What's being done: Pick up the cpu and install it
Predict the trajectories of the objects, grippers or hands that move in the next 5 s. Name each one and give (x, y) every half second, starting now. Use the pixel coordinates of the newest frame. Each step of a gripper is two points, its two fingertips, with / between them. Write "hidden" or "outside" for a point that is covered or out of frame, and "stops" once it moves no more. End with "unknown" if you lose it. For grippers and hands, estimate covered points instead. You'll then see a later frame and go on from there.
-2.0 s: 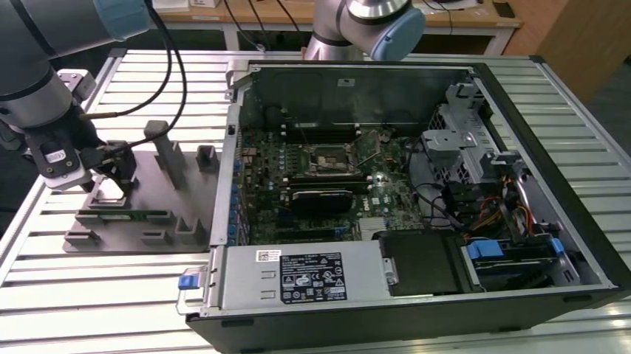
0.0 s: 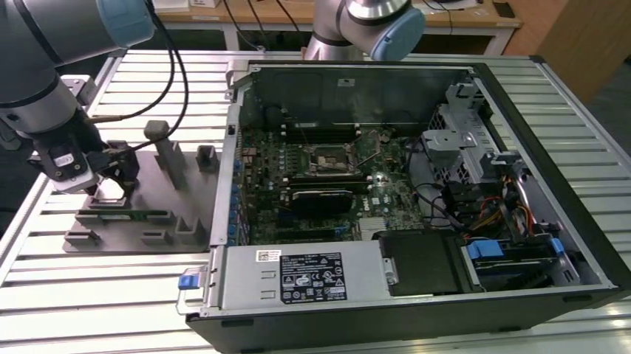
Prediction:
silver square CPU chip: (109, 192) (108, 189) (106, 186) (104, 184) (100, 179) (96, 173) (92, 168) (86, 163) (81, 154) (77, 146) (74, 141)
gripper: (134, 193)/(101, 193) (133, 195)/(107, 195) (130, 191)/(103, 191) (127, 187)/(100, 187) (125, 184)/(97, 184) (121, 179)/(94, 179) (118, 174)/(89, 174) (115, 170)/(86, 170) (109, 159)/(79, 159) (107, 155)/(76, 155) (105, 150)/(74, 151)

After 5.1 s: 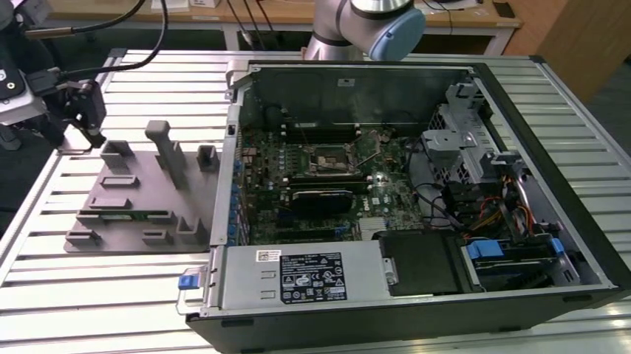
silver square CPU chip: (74, 141) (71, 136) (69, 132) (66, 128) (62, 121) (59, 116) (62, 114) (65, 113) (67, 111) (76, 111) (87, 110)
gripper: (104, 149)/(73, 150) (102, 145)/(71, 145) (99, 139)/(67, 139) (97, 135)/(65, 136) (94, 130)/(61, 131) (91, 125)/(57, 125) (89, 121)/(55, 122) (90, 121)/(56, 122) (99, 121)/(65, 122) (115, 121)/(81, 122) (122, 121)/(88, 122)

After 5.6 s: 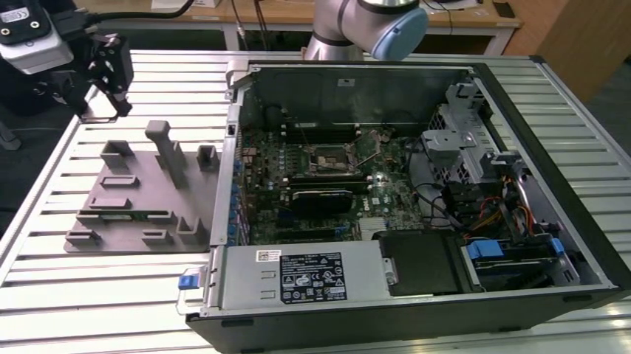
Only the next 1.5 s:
silver square CPU chip: (100, 109) (117, 109) (135, 109) (152, 108)
gripper: (131, 121)/(97, 122) (139, 121)/(106, 122) (153, 121)/(120, 122) (180, 121)/(147, 122)

